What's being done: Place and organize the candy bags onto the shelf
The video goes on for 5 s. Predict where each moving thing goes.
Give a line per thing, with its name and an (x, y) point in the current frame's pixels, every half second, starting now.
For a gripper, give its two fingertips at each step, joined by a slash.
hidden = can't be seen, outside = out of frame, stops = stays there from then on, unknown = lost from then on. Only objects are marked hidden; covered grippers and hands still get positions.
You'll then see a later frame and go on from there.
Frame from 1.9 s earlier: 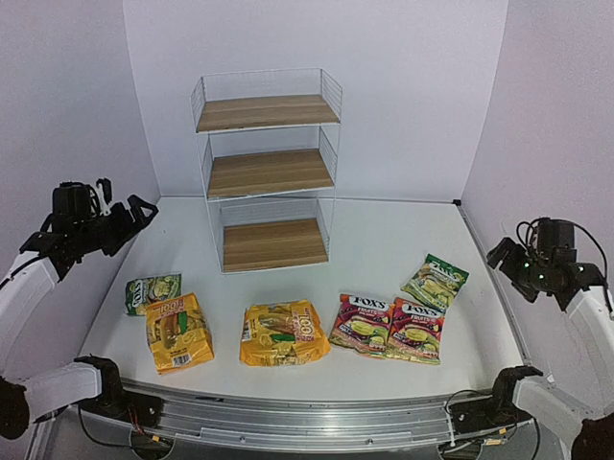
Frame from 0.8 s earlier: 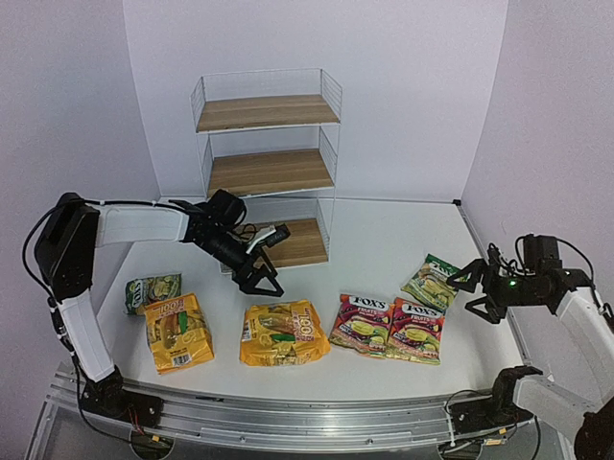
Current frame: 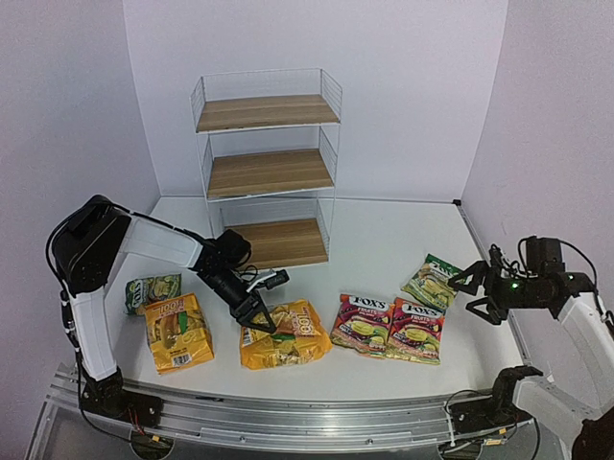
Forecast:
yellow mango candy bag: (284, 335) (275, 324) (266, 283) (271, 258) (283, 244) (295, 235) (299, 233) stops
robot's left gripper: (270, 321)/(274, 331) (264, 315)/(265, 316) (254, 275)/(256, 275) (265, 258)/(267, 258) (277, 246)/(279, 245) (289, 237)/(291, 236) (286, 234)/(300, 229) (270, 236)/(299, 226) (270, 242)/(296, 232) (274, 241)/(284, 236) (281, 242)/(286, 240)
robot's right gripper: (450, 282)/(468, 305) (452, 282)/(470, 305) (454, 281)/(472, 303) (457, 280)/(475, 304) (463, 276)/(480, 302) (465, 275)/(482, 301) (466, 275)/(483, 300) (468, 275)/(485, 301) stops

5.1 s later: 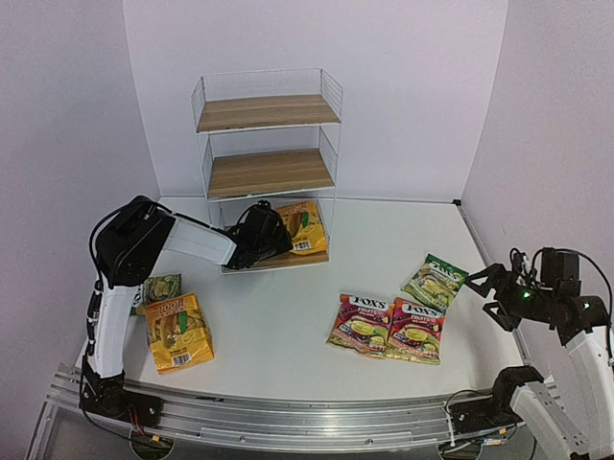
yellow mango candy bag: (178, 333) (178, 333) (178, 333) (178, 333) (178, 333) (187, 330) (218, 321) (277, 293) (293, 272) (293, 260) (291, 257)
robot's left gripper: (282, 240)/(287, 239) (281, 243)/(293, 239) (267, 249)/(297, 240) (217, 311)/(254, 297) (137, 341)/(168, 318) (163, 336)/(173, 323) (205, 318)/(205, 317) (268, 279)/(269, 278) (280, 259)/(280, 259) (282, 249)/(282, 248) (279, 246)/(279, 245)
robot's right gripper: (467, 280)/(484, 306) (467, 281)/(485, 307) (467, 281)/(485, 307) (464, 282)/(482, 307) (461, 283)/(478, 308) (459, 285)/(476, 309) (447, 281)/(457, 305) (374, 300)/(387, 313) (316, 306)/(329, 315) (302, 282)/(309, 290) (305, 277)/(311, 286)

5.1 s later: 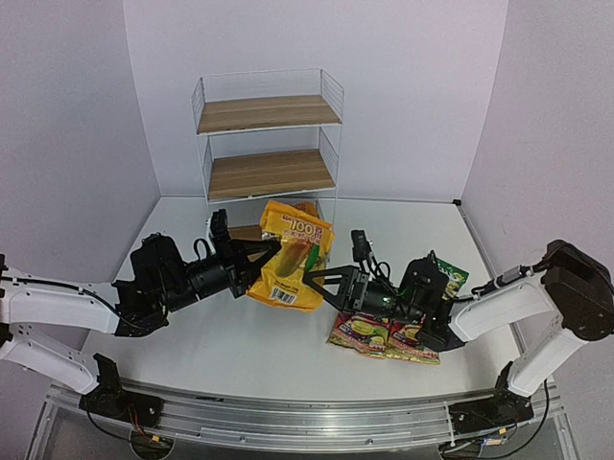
yellow mango candy bag: (291, 256) (288, 252) (289, 279) (277, 288) (259, 269) (256, 251) (251, 243) stops
robot's left gripper: (278, 245)/(278, 244) (273, 239)/(273, 238) (245, 254)/(255, 228) (172, 276)/(200, 248) (143, 297)/(171, 271) (144, 295)/(173, 270) (145, 293)/(174, 269) (147, 294)/(176, 271) (148, 296)/(177, 273) (151, 293)/(179, 269) (153, 295)/(181, 272)
robot's right gripper: (306, 276)/(311, 284) (299, 271)/(301, 275) (298, 286)/(299, 287) (290, 308)/(291, 308) (268, 272)/(269, 271) (263, 256)/(264, 255) (257, 248)/(258, 248) (254, 245)/(258, 243) (255, 236)/(268, 230) (261, 244)/(279, 236) (249, 259)/(262, 255)

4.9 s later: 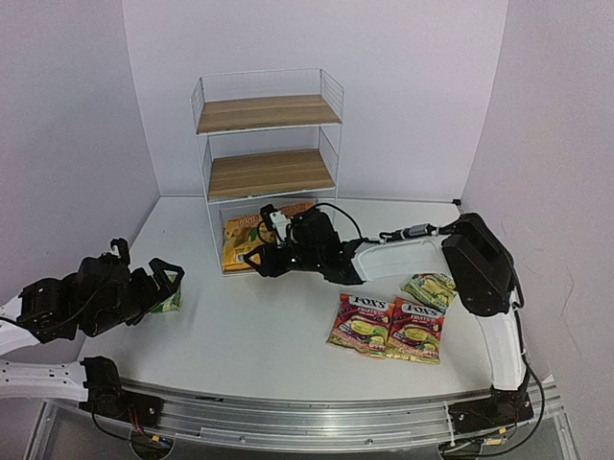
red Fox's fruits candy bag: (362, 325) (362, 325) (362, 325) (362, 325) (362, 325) (362, 325) (362, 322) (359, 312) (331, 268) (285, 200) (250, 185)
robot's left gripper: (153, 295)/(181, 271) (153, 295)/(181, 271) (153, 296)/(181, 273) (152, 298)/(180, 274) (169, 298)/(198, 277) (200, 296)/(231, 279) (210, 297)/(241, 281) (220, 302)/(249, 287) (235, 300)/(261, 287) (210, 300)/(235, 284) (191, 307)/(218, 292)
robot's right gripper: (249, 257)/(264, 252) (257, 271)/(265, 268) (259, 258)/(264, 258) (268, 272)/(280, 270) (308, 275)/(333, 278) (370, 311)/(393, 321) (370, 320)/(384, 325) (373, 311)/(373, 311) (355, 284)/(355, 284) (299, 193)/(299, 193) (262, 180)/(262, 181)

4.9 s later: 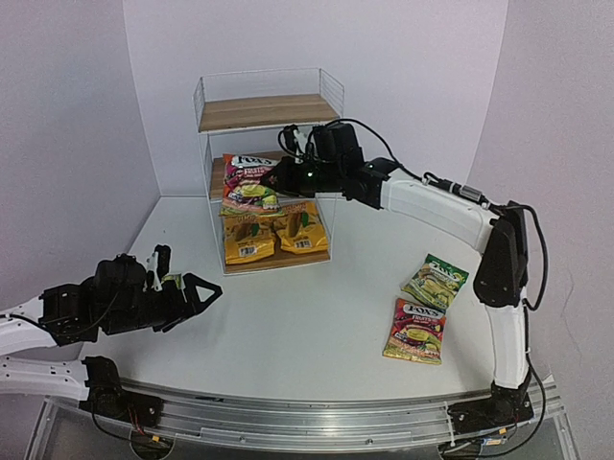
red Fox's fruits candy bag: (251, 185) (244, 185) (242, 172) (246, 163) (244, 173) stops
robot's left gripper: (192, 307)/(220, 291) (186, 308)/(213, 292) (186, 309)/(213, 291) (185, 309)/(212, 291) (183, 311)/(210, 293) (183, 311)/(210, 293) (185, 311)/(211, 294) (184, 311)/(210, 294) stops
robot's right gripper: (266, 179)/(266, 179) (258, 181)/(258, 181) (258, 165)/(258, 165) (252, 154)/(255, 154) (244, 154)/(262, 153) (258, 172)/(282, 172) (263, 178)/(283, 182) (260, 180)/(276, 185) (263, 185)/(263, 185) (251, 178)/(251, 178) (263, 189)/(264, 189)

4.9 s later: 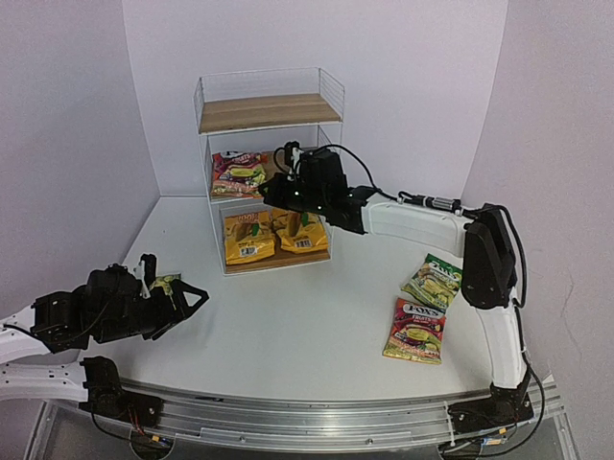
red Fox's fruits candy bag: (415, 332) (415, 332) (415, 332) (415, 332) (415, 332) (415, 332) (415, 332) (415, 332) (409, 325) (382, 298) (356, 272)
robot's left gripper: (180, 314)/(206, 295) (181, 313)/(207, 295) (181, 313)/(207, 294) (182, 313)/(207, 295) (184, 311)/(210, 292) (200, 311)/(227, 294) (221, 319)/(250, 306) (238, 323)/(267, 312) (249, 324)/(278, 314) (277, 320)/(299, 311) (305, 304)/(317, 296)
robot's right gripper: (262, 189)/(263, 189) (259, 182)/(260, 182) (257, 180)/(257, 180) (254, 180)/(261, 183) (260, 185)/(282, 192) (334, 257)/(361, 265) (418, 308)/(444, 322) (428, 328)/(449, 342) (425, 322)/(426, 323) (402, 290)/(402, 290) (371, 264)/(372, 265)

